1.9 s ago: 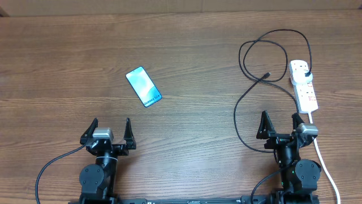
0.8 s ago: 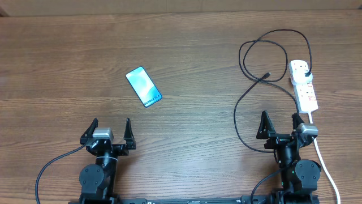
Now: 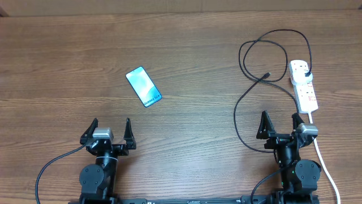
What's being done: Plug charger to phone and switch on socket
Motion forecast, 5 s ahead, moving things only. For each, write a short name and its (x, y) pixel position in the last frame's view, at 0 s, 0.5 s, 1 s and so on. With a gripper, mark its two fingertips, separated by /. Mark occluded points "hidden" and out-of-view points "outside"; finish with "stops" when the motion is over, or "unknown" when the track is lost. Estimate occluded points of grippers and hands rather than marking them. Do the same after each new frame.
robot's left gripper: (97, 120)/(128, 120) (102, 119)/(132, 121) (97, 117)/(130, 120) (92, 92)/(127, 95) (114, 87)/(144, 84) (121, 72)/(149, 58) (132, 83)/(157, 71) (131, 91)/(155, 80) (132, 91)/(154, 80) (134, 93)/(155, 82) (136, 92)/(155, 85)

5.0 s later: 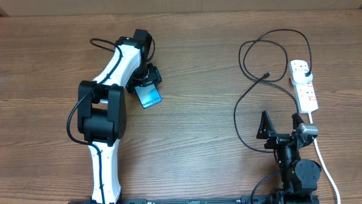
smartphone with blue screen: (145, 88) (147, 90) (147, 90) (147, 90) (148, 90) (148, 91) (146, 94) (155, 101) (158, 114) (159, 125) (159, 125)
robot's left gripper: (136, 92)/(155, 85) (137, 93)/(161, 89) (137, 94)/(161, 87) (137, 94)/(160, 87) (138, 94)/(159, 87) (139, 94)/(157, 89) (136, 97)/(155, 94) (147, 104)/(166, 100) (161, 110)/(176, 103) (157, 110)/(180, 99) (136, 105)/(163, 100)

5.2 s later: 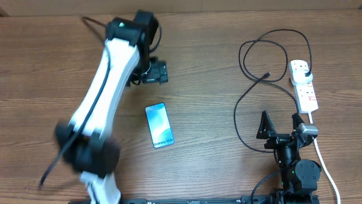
smartphone with blue screen: (159, 125) (159, 125) (159, 125) (159, 125) (159, 125) (159, 125) (159, 125) (159, 125) (161, 128) (166, 128) (174, 126)
robot's left gripper: (130, 84)/(161, 81) (132, 108)/(164, 104) (140, 125)/(167, 117) (145, 131)/(170, 123) (148, 132)/(173, 125) (148, 130)/(173, 124) (146, 132)/(171, 125) (150, 129)/(169, 124) (150, 132)/(169, 127) (155, 131)/(173, 126) (166, 131)/(182, 123)

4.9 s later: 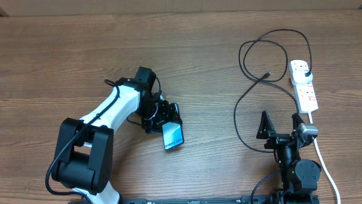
smartphone with blue screen: (172, 126) (184, 125) (189, 118) (185, 110) (183, 107) stops
robot's left gripper: (164, 131)/(181, 123) (178, 131)/(192, 121) (186, 123)/(195, 111) (181, 114)/(187, 101) (179, 113)/(185, 99) stops
robot's right gripper: (265, 113)/(294, 114) (265, 113)/(294, 114) (265, 113)/(294, 114) (260, 113)/(286, 113) (246, 121)/(261, 116) (244, 123)/(258, 122) (226, 117)/(244, 114) (187, 140)/(213, 129) (172, 132)/(194, 124) (170, 117)/(191, 112) (176, 113)/(185, 111)

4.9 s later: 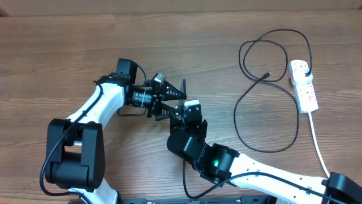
smartphone with blue screen: (183, 105) (181, 107) (184, 107) (212, 93) (213, 88) (212, 85) (211, 86) (210, 85) (208, 81) (204, 79) (178, 81)
robot's left gripper: (180, 111)/(185, 97) (179, 109)/(183, 96) (180, 107)/(184, 89) (175, 91)/(174, 78) (167, 81)/(164, 86) (160, 82)/(158, 90) (160, 82)/(158, 90) (159, 80)/(158, 92) (156, 89)/(161, 88) (148, 98)/(158, 79) (147, 98)/(155, 75)
robot's right gripper: (174, 114)/(188, 111) (183, 111)/(184, 110) (189, 110)/(189, 110) (216, 99)/(216, 99) (222, 94)/(222, 94) (218, 90)/(218, 90) (217, 91)/(217, 91) (216, 91)/(216, 91) (218, 83)/(218, 83) (210, 83)/(210, 83) (186, 85)/(186, 85)

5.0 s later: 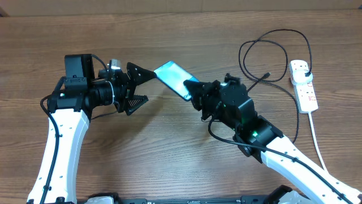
smartphone with blue screen: (178, 81) (172, 88) (170, 91) (172, 87) (170, 84) (169, 85) (167, 95) (161, 103) (154, 111) stops
robot's left gripper: (147, 98)/(155, 75) (157, 96)/(163, 73) (164, 92)/(167, 76) (167, 85)/(168, 81) (170, 83)/(171, 77) (170, 80)/(170, 79) (158, 97)/(158, 97) (151, 108)/(151, 108) stops
robot's right gripper: (186, 85)/(186, 85) (181, 90)/(181, 90) (177, 94)/(177, 94) (180, 91)/(180, 91) (178, 88)/(178, 88) (178, 86)/(178, 93) (197, 101)/(208, 121) (219, 104)/(232, 120) (249, 91)/(261, 106) (243, 78)/(255, 91) (248, 80)/(256, 89)

